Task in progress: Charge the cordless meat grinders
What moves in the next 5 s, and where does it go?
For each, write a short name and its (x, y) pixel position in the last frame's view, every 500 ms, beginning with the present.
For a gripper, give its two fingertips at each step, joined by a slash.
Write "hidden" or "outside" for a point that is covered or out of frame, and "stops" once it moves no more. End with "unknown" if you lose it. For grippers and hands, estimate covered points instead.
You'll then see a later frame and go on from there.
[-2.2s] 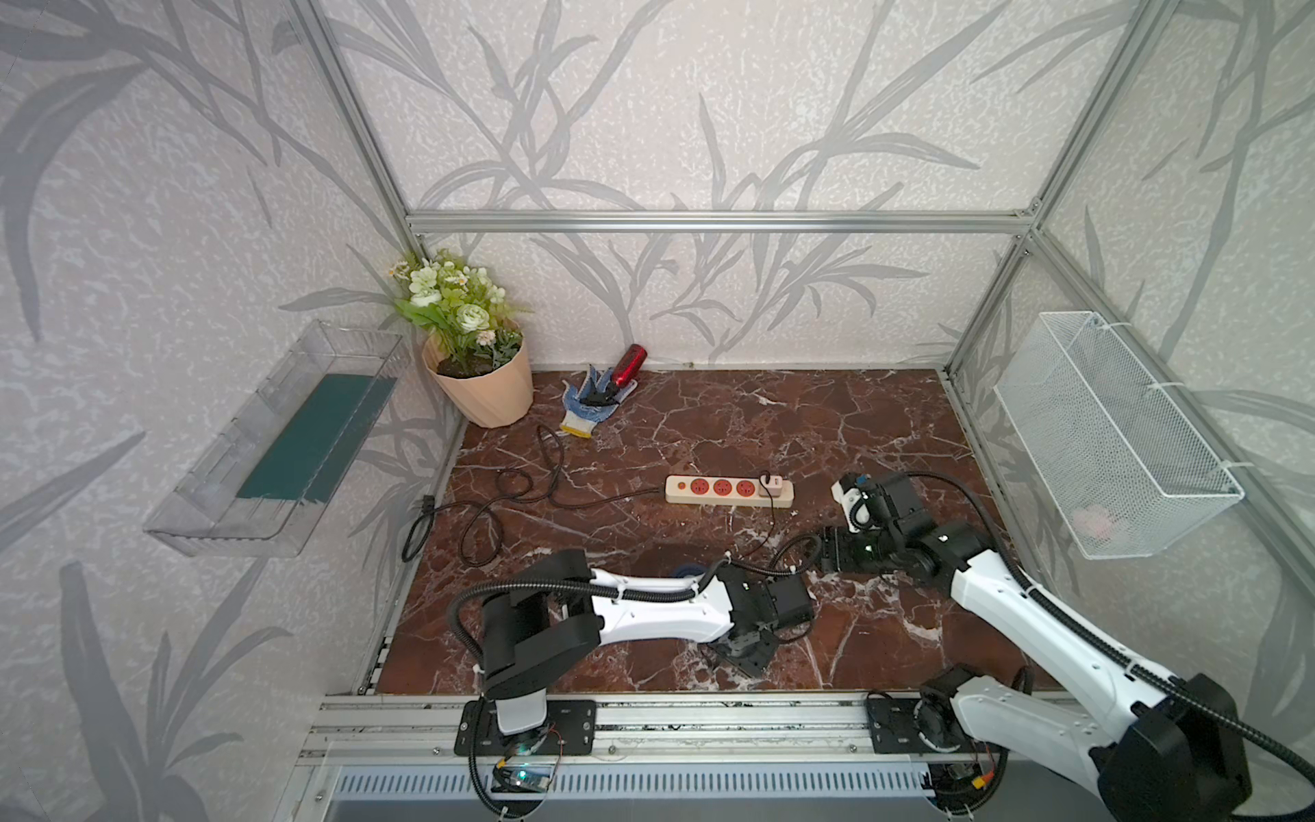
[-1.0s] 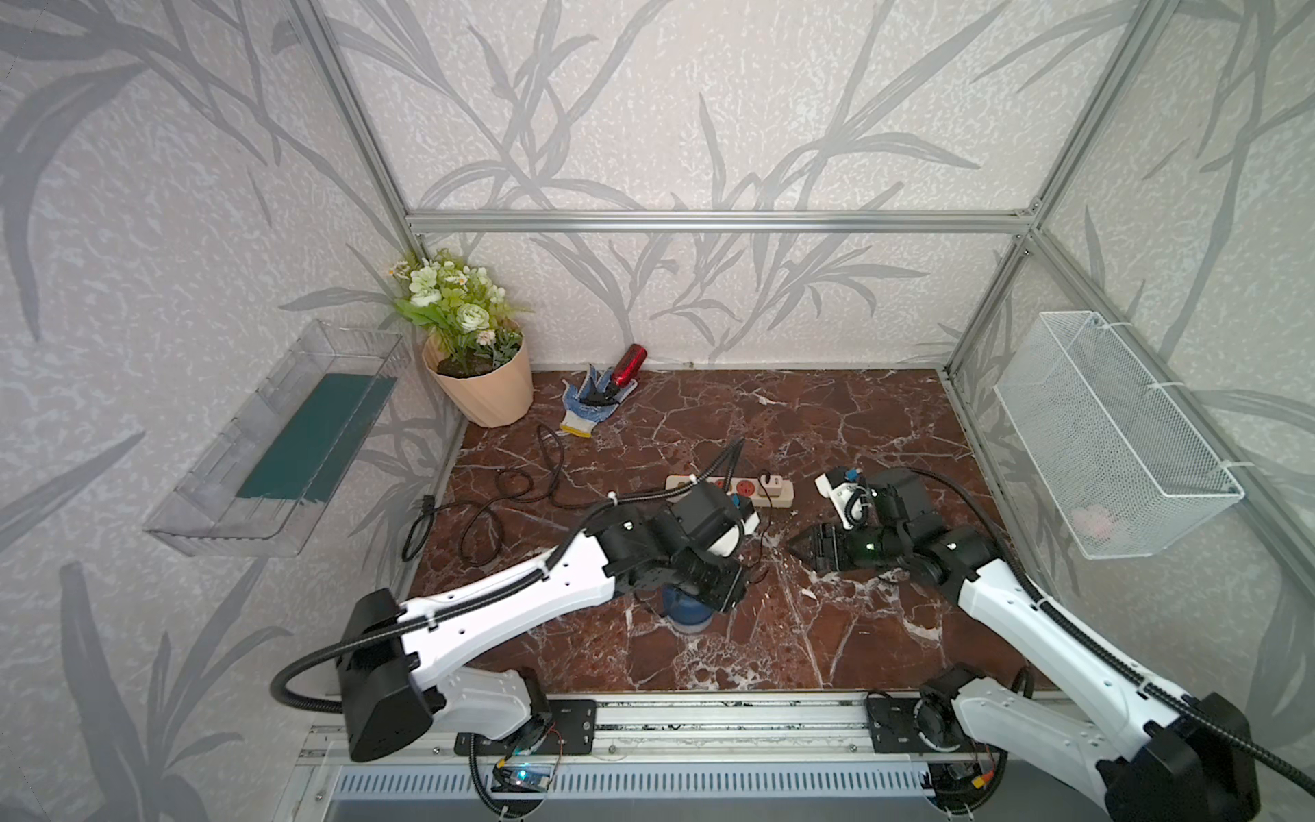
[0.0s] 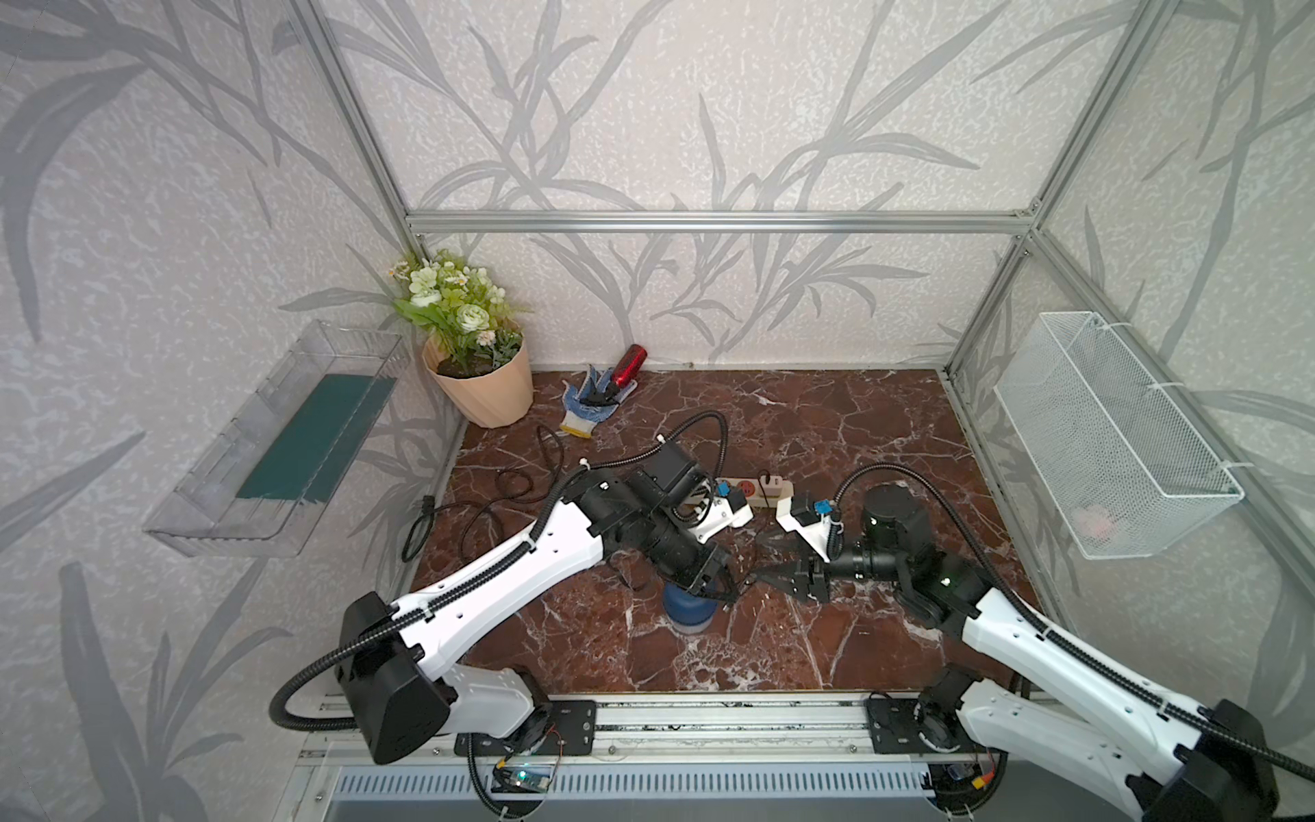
left gripper: (729, 600)/(736, 594) (729, 595)/(735, 589) (727, 588)/(734, 583) (725, 560)/(731, 555) (725, 529)/(729, 523) (734, 521)/(737, 517) (739, 523)/(741, 519) stops
right gripper: (754, 577)/(760, 555) (743, 583)/(748, 561) (741, 578)/(743, 569) (749, 560)/(750, 553) (753, 540)/(753, 534) (750, 540)/(752, 534) (750, 540)/(752, 534) (752, 539)/(754, 533) (749, 550)/(754, 534) stops

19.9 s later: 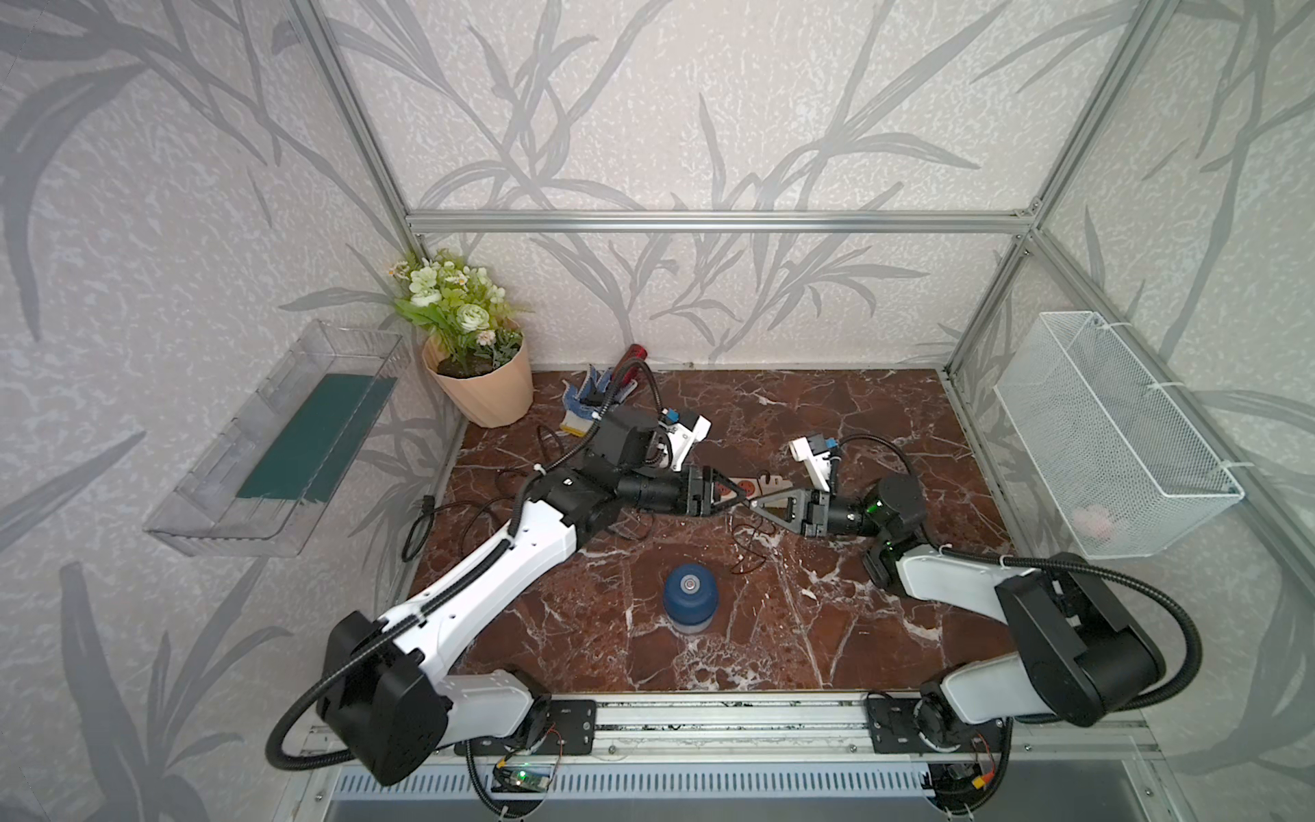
thin black charging cable: (750, 528) (764, 538) (764, 549) (763, 554) stops
left gripper: (746, 503)/(742, 491) (657, 549)/(668, 528) (672, 598)/(693, 571) (678, 625)/(708, 595) (674, 627)/(709, 598) stops
right gripper: (750, 508)/(752, 499) (762, 530)/(764, 524) (756, 578)/(758, 572) (749, 602)/(751, 596) (744, 598)/(746, 592) (739, 600)/(742, 594) (735, 606)/(737, 600) (732, 610)/(734, 602) stops

